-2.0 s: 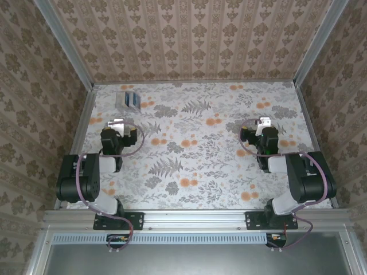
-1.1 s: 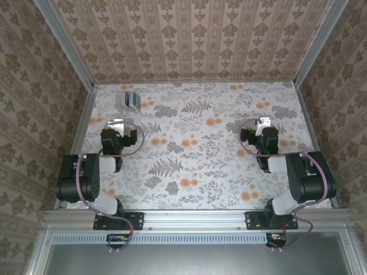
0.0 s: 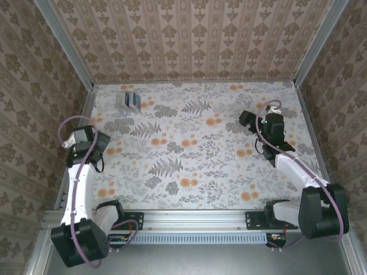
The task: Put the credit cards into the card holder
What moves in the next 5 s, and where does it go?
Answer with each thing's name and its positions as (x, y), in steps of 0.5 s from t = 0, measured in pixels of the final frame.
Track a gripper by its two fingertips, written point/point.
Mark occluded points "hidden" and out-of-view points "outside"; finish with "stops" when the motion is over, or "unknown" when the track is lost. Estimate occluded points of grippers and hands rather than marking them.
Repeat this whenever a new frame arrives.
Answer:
green card holder wallet: (80, 173) (80, 173) (83, 171) (84, 170) (103, 167) (178, 153) (181, 152) (181, 150) (183, 153) (193, 158) (208, 160)
robot's left gripper: (90, 158)/(101, 139) (81, 184)/(87, 165) (80, 180)/(88, 162) (89, 180)/(93, 164) (108, 173)/(113, 161) (171, 162)/(182, 157) (166, 148)/(185, 143) (143, 151)/(158, 142) (114, 138)/(127, 124) (103, 114)/(118, 101) (106, 104)/(118, 96)
robot's right gripper: (245, 113)/(261, 121) (231, 114)/(248, 121) (229, 117)/(246, 123) (228, 117)/(245, 123) (229, 117)/(247, 123) (236, 120)/(255, 126) (229, 127)/(244, 131) (188, 149)/(196, 149) (186, 154)/(187, 154) (212, 162)/(213, 162) (220, 145)/(229, 146)

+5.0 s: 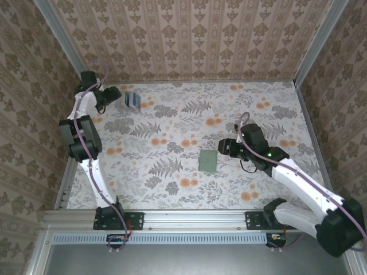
green card holder wallet: (208, 160) (208, 160) (208, 160) (208, 160) (208, 160) (204, 159) (201, 157) (194, 155) (190, 160) (189, 156) (192, 142)
clear tray with credit cards: (128, 101) (128, 100) (128, 99) (155, 106) (189, 115) stops
robot's left gripper: (106, 104)/(118, 96) (110, 108)/(117, 101) (119, 106)/(120, 105) (139, 107)/(139, 107) (177, 117)/(178, 116) (179, 117)/(185, 115) (171, 129)/(178, 127) (181, 134)/(187, 135) (187, 150)/(190, 153) (188, 149)/(188, 149) (189, 135)/(189, 135)
robot's right gripper: (220, 145)/(229, 147) (229, 143)/(239, 145) (230, 144)/(239, 146) (227, 143)/(237, 145) (219, 151)/(230, 153) (210, 162)/(217, 165) (207, 162)/(208, 163) (202, 153)/(202, 152) (198, 159)/(198, 159) (198, 156)/(202, 149) (195, 139)/(201, 141)

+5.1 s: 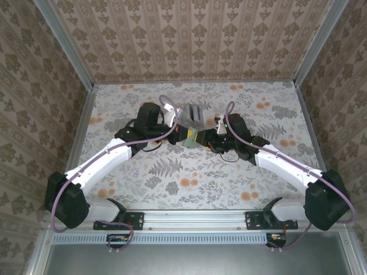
green card holder wallet: (193, 139) (196, 132) (196, 135) (196, 146) (200, 158) (197, 157) (193, 156) stops
robot's left gripper: (190, 132)/(190, 132) (195, 128)/(195, 128) (196, 131)/(196, 131) (184, 143)/(187, 142) (179, 159)/(186, 157) (185, 158)/(193, 157) (187, 157)/(195, 156) (189, 157)/(197, 155) (185, 157)/(192, 155) (184, 156)/(191, 154) (182, 159)/(189, 157)
robot's right gripper: (195, 140)/(200, 144) (195, 135)/(198, 138) (201, 140)/(202, 140) (207, 151)/(208, 151) (211, 160)/(212, 160) (203, 153)/(204, 153) (200, 149)/(200, 149) (198, 147)/(199, 147) (201, 149)/(201, 149) (204, 148)/(205, 148) (209, 149)/(209, 149)

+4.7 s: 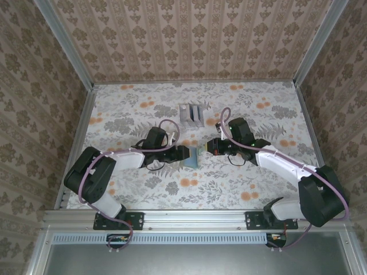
green card holder wallet: (192, 156) (195, 155) (199, 154) (203, 154) (203, 155) stops
robot's left gripper: (182, 157)/(190, 155) (182, 159)/(188, 158) (188, 156)/(188, 156) (190, 153)/(190, 153) (191, 152)/(191, 152) (191, 154)/(191, 154) stops
robot's right gripper: (206, 147)/(206, 147) (214, 149)/(214, 149) (223, 155)/(226, 155) (218, 144)/(228, 145) (194, 155)/(205, 156) (201, 155)/(210, 156) (209, 150)/(219, 151) (208, 153)/(218, 154) (208, 156)/(214, 157) stops

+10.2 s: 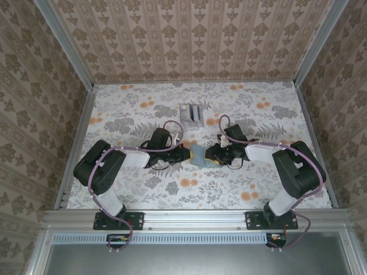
green card holder wallet: (206, 156) (206, 156) (210, 156) (213, 156) stops
robot's left gripper: (192, 156)/(192, 156) (192, 157)/(192, 156) (190, 154)/(192, 153) (192, 155)/(192, 155) (190, 154)/(195, 153) (201, 151)/(203, 150) (203, 149)/(203, 149) (199, 151)/(199, 151) stops
robot's right gripper: (205, 158)/(210, 160) (206, 160)/(208, 161) (209, 162)/(210, 162) (210, 160)/(216, 162) (215, 160)/(221, 162) (215, 160)/(221, 161) (213, 159)/(221, 161) (216, 156)/(226, 158) (209, 154)/(219, 155) (203, 160)/(213, 161) (208, 158)/(218, 158)

